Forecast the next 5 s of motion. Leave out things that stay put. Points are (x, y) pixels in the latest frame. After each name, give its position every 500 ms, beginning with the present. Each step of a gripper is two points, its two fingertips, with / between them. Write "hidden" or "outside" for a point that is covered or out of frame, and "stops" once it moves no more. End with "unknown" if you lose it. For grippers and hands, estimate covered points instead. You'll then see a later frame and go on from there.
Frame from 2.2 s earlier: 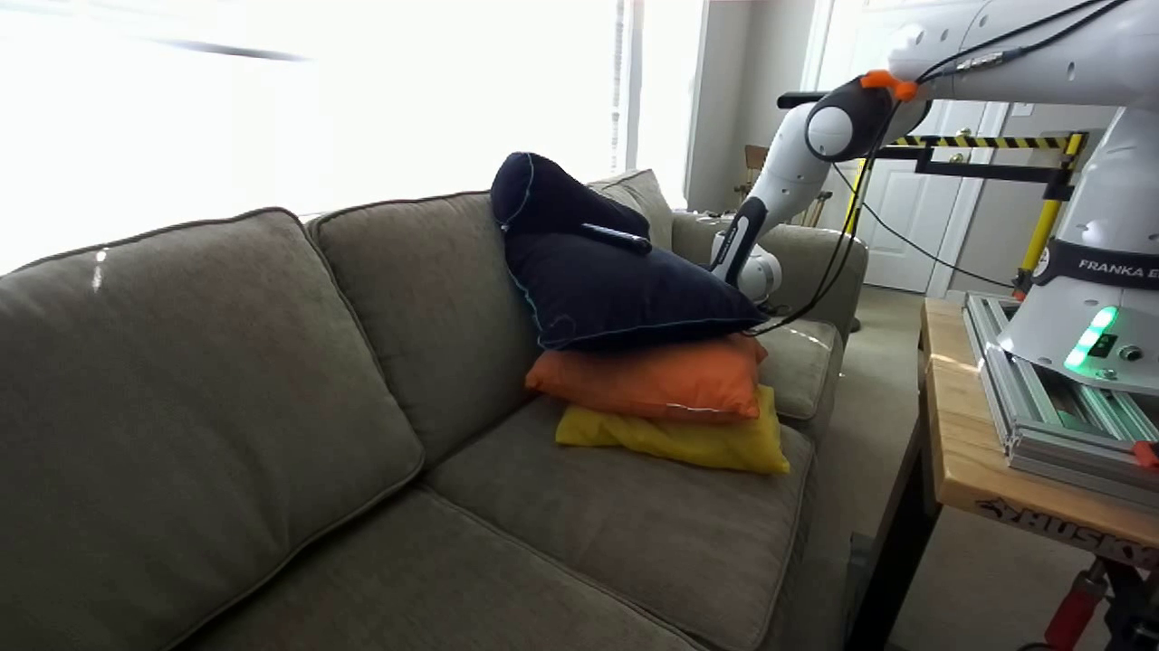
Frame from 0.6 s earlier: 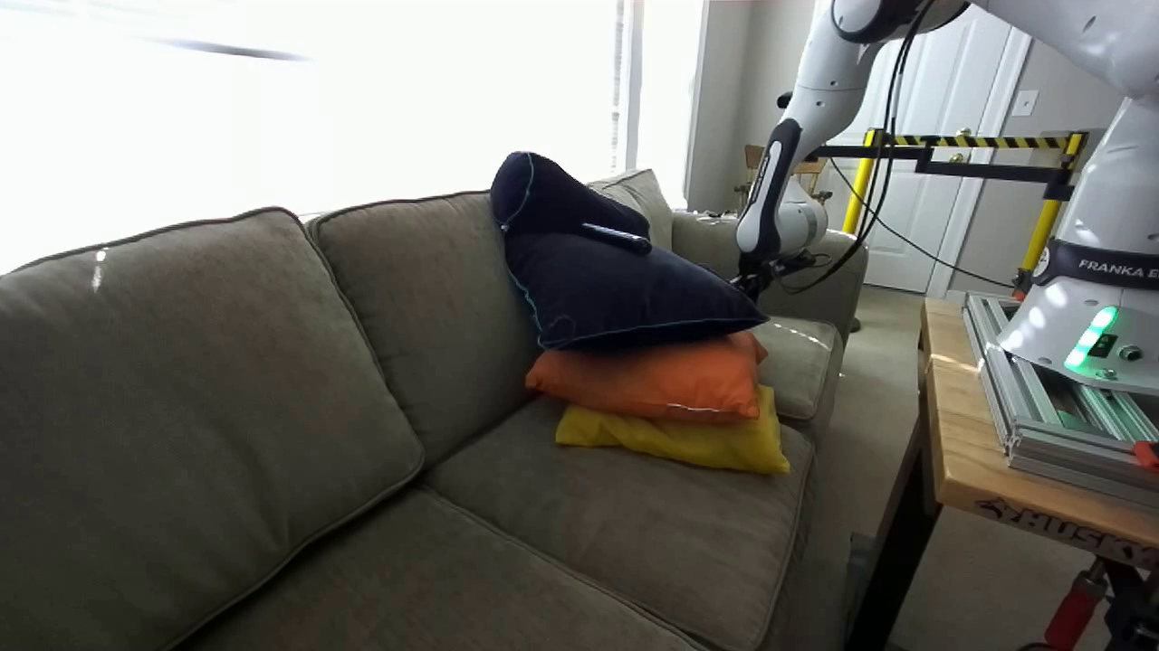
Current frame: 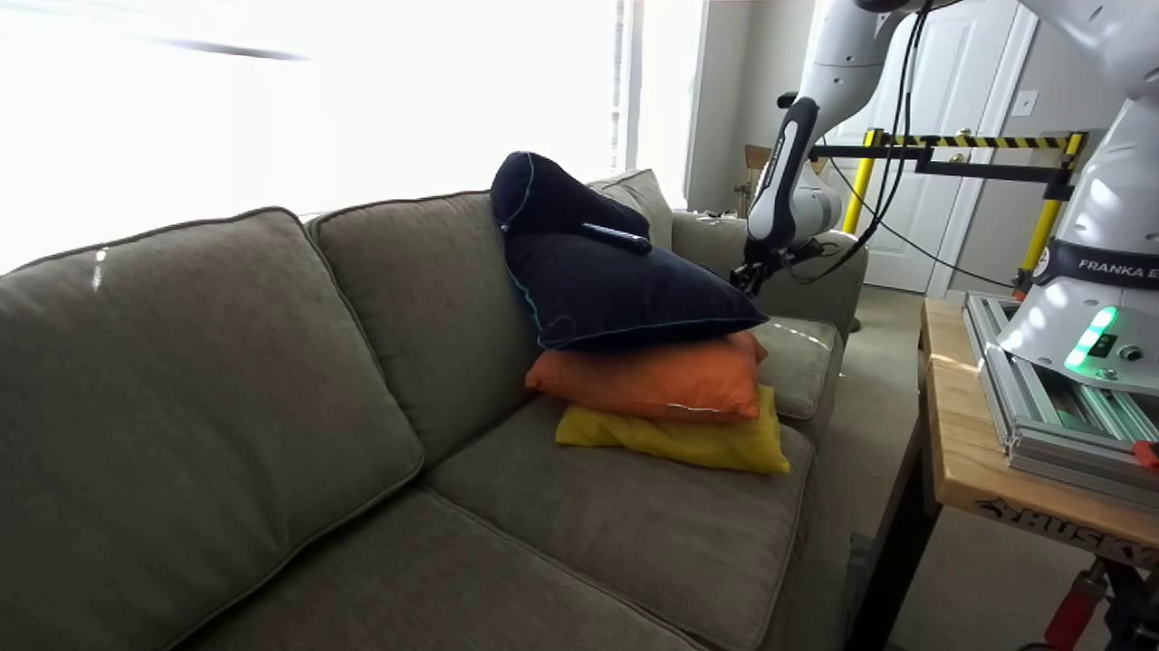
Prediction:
dark remote control: hidden hidden hidden (755, 351) (753, 354) (751, 356) (750, 359) (750, 361) (744, 354) (740, 325) (737, 289)
gripper: (754, 293)/(739, 300) (762, 295)/(747, 301) (769, 297)/(754, 304) (773, 303)/(760, 309) (780, 300)/(756, 313) (777, 331)/(758, 345) (767, 343)/(753, 359) (763, 358)/(751, 372) (754, 359)/(746, 368) (740, 327)/(730, 335) (738, 295)/(728, 301)

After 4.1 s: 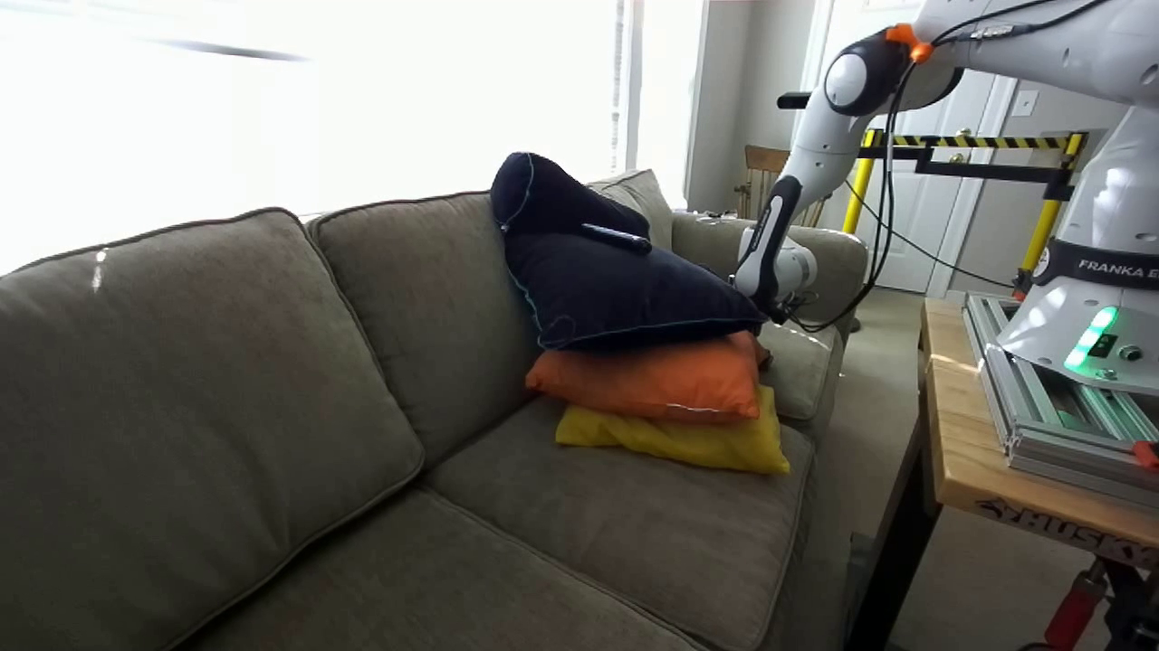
dark remote control: (742, 351) (739, 315) (736, 280) (727, 248) (698, 232) (668, 217) (649, 220) (646, 223) (650, 227) (649, 232) (647, 240)
gripper: (750, 353)/(741, 362) (738, 319)/(729, 326) (737, 284)/(728, 289) (733, 252)/(724, 254) (708, 231)/(700, 229) (683, 233)/(674, 227) (664, 237)/(651, 230) (661, 236)/(646, 231) (669, 239)/(652, 235) (667, 245)/(649, 241) (663, 243)/(639, 238)

